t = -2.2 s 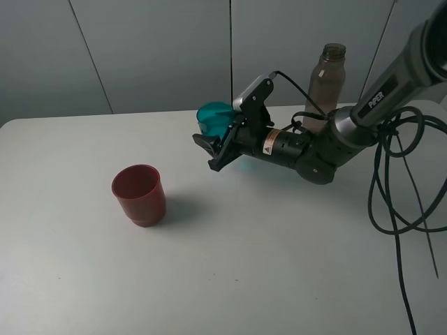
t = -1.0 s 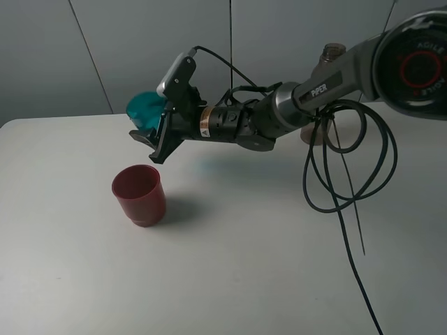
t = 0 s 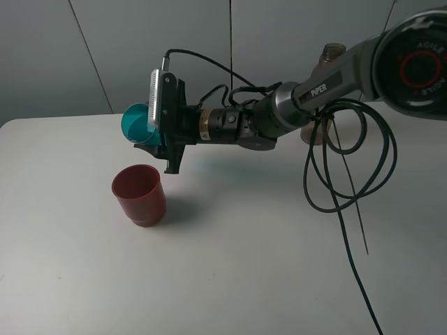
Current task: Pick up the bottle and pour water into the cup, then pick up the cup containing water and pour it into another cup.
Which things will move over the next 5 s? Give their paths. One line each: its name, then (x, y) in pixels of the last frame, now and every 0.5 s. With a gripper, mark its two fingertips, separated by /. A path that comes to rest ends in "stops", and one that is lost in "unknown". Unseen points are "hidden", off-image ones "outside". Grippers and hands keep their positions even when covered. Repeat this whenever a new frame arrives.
teal translucent cup: (144, 126) (138, 134) (134, 137) (131, 139) (131, 138) (131, 137) (129, 136) (129, 139) (138, 129) (166, 110) (196, 109)
black robot gripper: (134, 146)/(138, 110) (135, 155)/(127, 115) (137, 157)/(120, 116) (139, 157)/(114, 117) (140, 154)/(111, 117) (141, 151)/(109, 118) (143, 145)/(105, 121) (138, 154)/(107, 119) (133, 150)/(129, 111) (146, 125)/(164, 100) (172, 112)/(200, 104)

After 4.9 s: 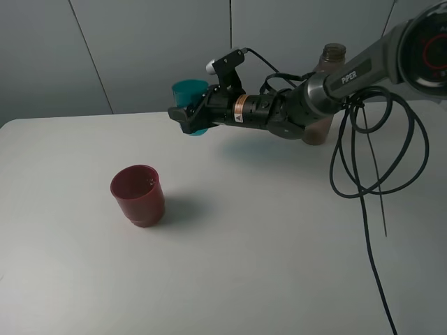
teal translucent cup: (192, 107) (206, 114) (211, 122) (211, 126) stops
black robot gripper: (168, 111)/(196, 102) (183, 115)/(211, 109) (189, 123)/(215, 116) (191, 128)/(216, 119) (189, 135)/(223, 115) (206, 143)/(240, 122) (226, 109)/(267, 74) outside outside outside outside

